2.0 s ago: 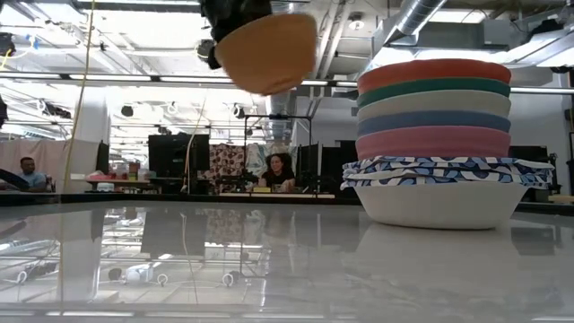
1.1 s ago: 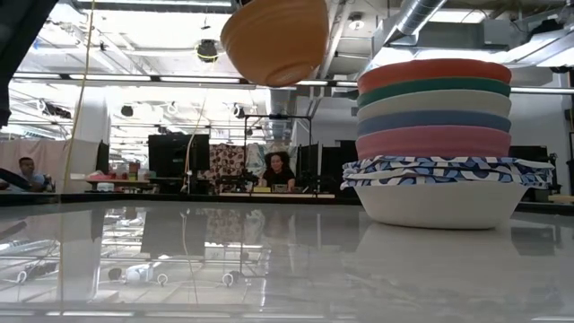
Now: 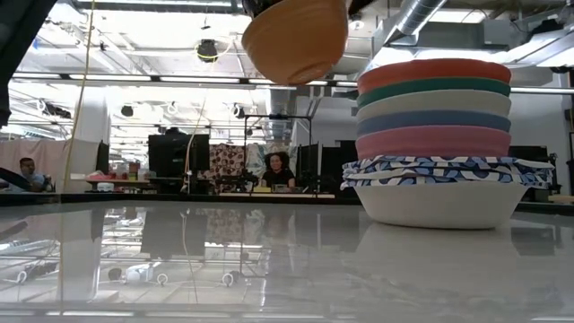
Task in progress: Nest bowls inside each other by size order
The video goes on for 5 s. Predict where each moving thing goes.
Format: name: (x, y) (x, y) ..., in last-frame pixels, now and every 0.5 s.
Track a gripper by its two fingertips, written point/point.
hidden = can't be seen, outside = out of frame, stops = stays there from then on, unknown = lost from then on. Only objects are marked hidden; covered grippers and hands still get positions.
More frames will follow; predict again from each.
light orange bowl: (296, 39) (306, 46) (312, 43) (316, 40) (315, 45) (332, 51) (377, 57) (418, 71) (416, 75) (410, 58) (422, 38)
robot's left gripper: (296, 65)/(296, 65) (294, 69)/(294, 69) (295, 68)/(295, 68) (298, 65)/(298, 65) (301, 58)/(303, 45) (273, 43)/(273, 30) (247, 15)/outside (219, 10)/outside (194, 53)/(197, 36) stops
robot's right gripper: (347, 12)/(325, 7) (362, 30)/(339, 26) (369, 37)/(352, 34) (367, 38)/(365, 38) (365, 42)/(363, 42) (354, 66)/(353, 66) (382, 56)/(381, 56) (444, 61)/(443, 61) (437, 66)/(436, 66) (431, 34)/(430, 35) (462, 17)/(461, 18)

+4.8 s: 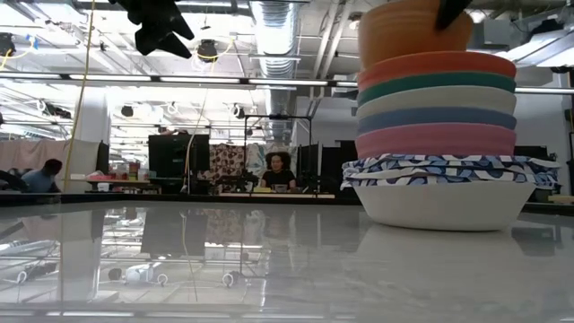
light orange bowl: (415, 43) (431, 31) (444, 45) (447, 61) (435, 70) (424, 70) (419, 68) (415, 67) (411, 67) stops
red-orange bowl: (437, 92) (437, 92) (437, 92) (444, 92) (434, 95) (425, 97) (420, 99) (415, 102) (411, 104) stops
green bowl: (437, 109) (437, 109) (437, 109) (443, 109) (433, 111) (425, 111) (420, 113) (415, 115) (411, 118) stops
cream bowl: (437, 124) (437, 124) (437, 124) (442, 124) (433, 125) (425, 124) (420, 126) (415, 128) (411, 131) stops
blue bowl: (437, 143) (437, 143) (437, 143) (441, 142) (433, 143) (425, 142) (420, 143) (416, 145) (411, 147) stops
pink bowl: (436, 158) (436, 158) (436, 158) (440, 158) (432, 159) (425, 157) (420, 158) (415, 159) (410, 160) stops
white paper bowls with blue patterned rims: (448, 191) (448, 191) (448, 191) (448, 191) (443, 191) (439, 190) (433, 190) (426, 191) (420, 191) (414, 191) (414, 191)
robot's right gripper: (440, 26)/(439, 26) (468, 9)/(466, 10) (495, 15)/(493, 16) (506, 43)/(504, 44) (484, 50)/(481, 51) (475, 51)/(462, 58) (464, 22)/(444, 38) (447, 14)/(430, 31) (444, 23)/(427, 38) (436, 10)/(418, 33) outside

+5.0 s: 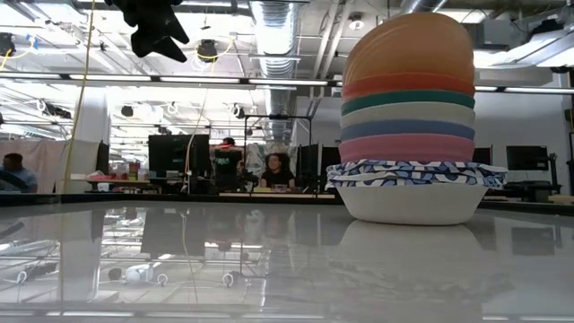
light orange bowl: (410, 68) (410, 68) (409, 76) (409, 86) (409, 92) stops
robot's left gripper: (187, 58)/(189, 42) (186, 61)/(188, 47) (186, 62)/(189, 48) (186, 62)/(189, 47) (198, 48)/(201, 30) outside outside outside (166, 43)/(160, 20) (156, 79)/(151, 58) (159, 91)/(152, 70)
robot's right gripper: outside outside (421, 13)/(421, 13) (420, 36)/(420, 36) outside outside outside outside (470, 7)/(469, 7) (459, 45)/(459, 45) (445, 77)/(445, 77)

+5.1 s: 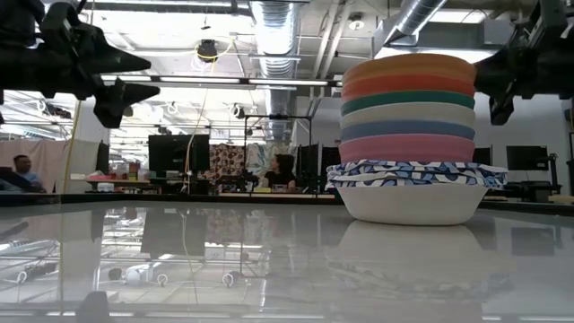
robot's left gripper: (157, 89)/(149, 67) (157, 88)/(149, 67) (154, 105)/(147, 85) stops
robot's right gripper: (445, 77)/(445, 78) (443, 86)/(443, 88) stops

